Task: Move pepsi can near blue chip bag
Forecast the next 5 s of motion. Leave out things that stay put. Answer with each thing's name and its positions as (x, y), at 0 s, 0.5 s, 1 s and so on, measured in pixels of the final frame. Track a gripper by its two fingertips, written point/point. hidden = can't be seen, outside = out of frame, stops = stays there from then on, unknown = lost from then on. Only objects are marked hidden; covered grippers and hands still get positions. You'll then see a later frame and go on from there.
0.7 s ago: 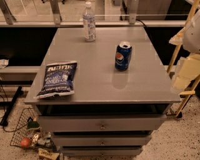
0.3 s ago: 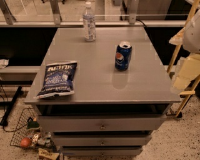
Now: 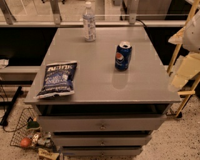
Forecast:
blue pepsi can: (123, 56) (123, 56) (123, 56) (123, 56) (123, 55) (120, 50) (118, 48) (111, 52) (98, 60) (83, 70) (79, 74)
robot gripper: (171, 89)/(169, 41) (145, 72)/(150, 38) (130, 63)/(138, 39) (120, 59)/(128, 42) (116, 54)/(120, 44) (114, 48)/(118, 38) (111, 46)/(115, 35) (105, 50)/(109, 39) (92, 59)/(95, 46) (78, 69)/(79, 55) (73, 75)/(74, 60)

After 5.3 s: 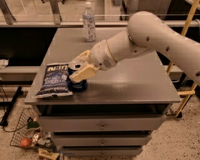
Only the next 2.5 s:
robot gripper: (71, 78)/(72, 62) (71, 78)/(72, 62) (70, 79)/(71, 62) (73, 87)/(74, 58) (92, 84)/(91, 47) (107, 77)/(106, 41)

